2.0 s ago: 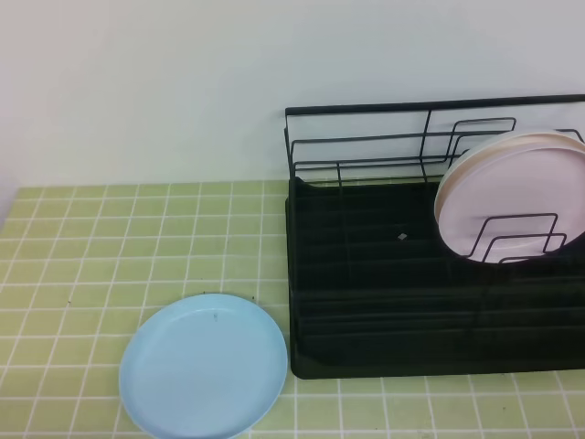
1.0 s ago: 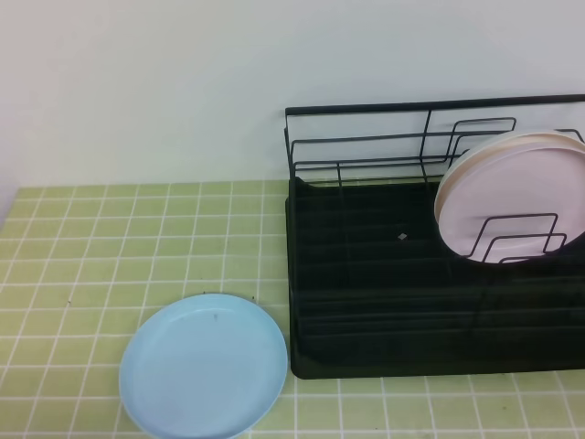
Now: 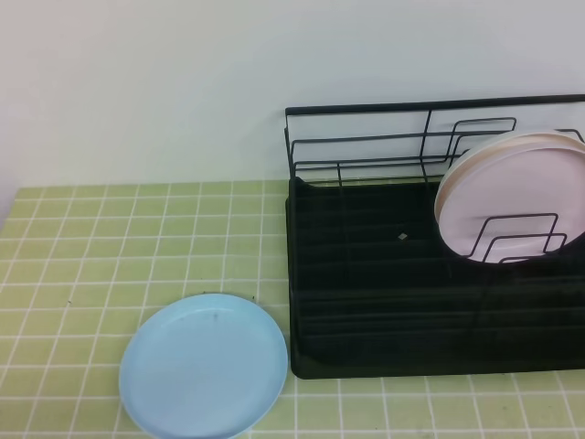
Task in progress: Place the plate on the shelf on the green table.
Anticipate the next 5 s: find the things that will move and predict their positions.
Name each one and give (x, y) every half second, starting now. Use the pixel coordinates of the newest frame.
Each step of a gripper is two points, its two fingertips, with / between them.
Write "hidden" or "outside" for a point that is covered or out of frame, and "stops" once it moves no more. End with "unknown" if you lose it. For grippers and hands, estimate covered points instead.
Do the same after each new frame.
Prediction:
light blue plate: (203, 367) (203, 367) (203, 367) (203, 367) (203, 367) (203, 367) (203, 367) (203, 364) (203, 348) (207, 288) (275, 232)
left gripper: outside outside (61, 330)/(42, 391) (112, 325)/(102, 351) (121, 336)/(101, 344) (130, 351)/(109, 357) (140, 368)/(120, 374) (136, 368)/(122, 371) (132, 341)/(120, 344) (128, 277)/(118, 283) (180, 213)/(173, 225)

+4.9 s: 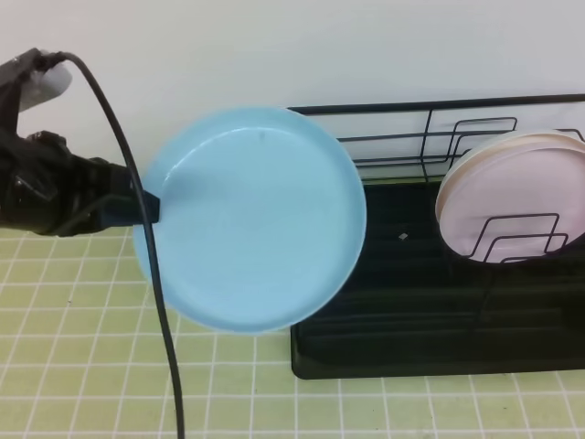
light blue plate: (250, 219) (375, 284) (453, 314) (469, 312) (535, 230) (567, 184) (549, 194) (532, 204) (521, 213) (520, 229) (520, 236)
left gripper: (158, 207)/(152, 218) (265, 240)/(258, 252) (333, 264)/(322, 278) (345, 282)/(329, 294) (322, 249)/(313, 267) (306, 232)/(300, 256) (298, 240)/(293, 270) (291, 247)/(285, 284) (288, 251)/(282, 289) (288, 256)/(281, 294) (288, 258)/(281, 296)
right gripper: outside outside (549, 285)/(558, 306) (560, 295)/(565, 306) outside outside outside (569, 174)/(570, 187) (567, 178)/(569, 192) (562, 184)/(572, 213) (558, 189)/(571, 231)

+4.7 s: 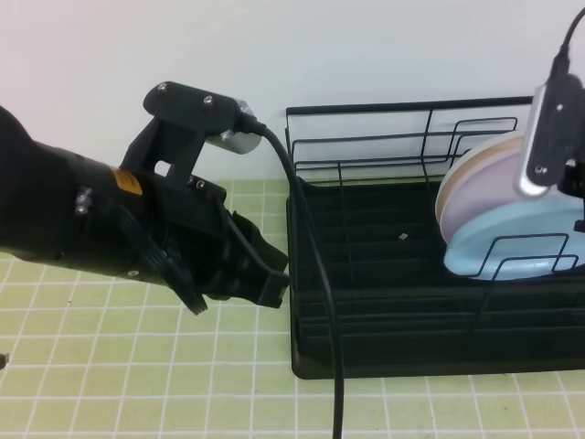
light blue plate: (521, 238) (520, 234) (519, 231) (518, 228) stops
left gripper: (288, 259)/(281, 297) (288, 257)/(281, 295) (288, 255)/(281, 294) (288, 253)/(282, 292) (281, 275)/(273, 317) (273, 296)/(264, 342) (266, 317)/(255, 367) (230, 350)/(204, 432) (217, 346)/(181, 437) (179, 309)/(141, 422) outside
right gripper: (559, 187)/(575, 226) (557, 191)/(568, 235) (554, 195)/(561, 244) (551, 198)/(554, 253) outside outside outside outside outside outside outside

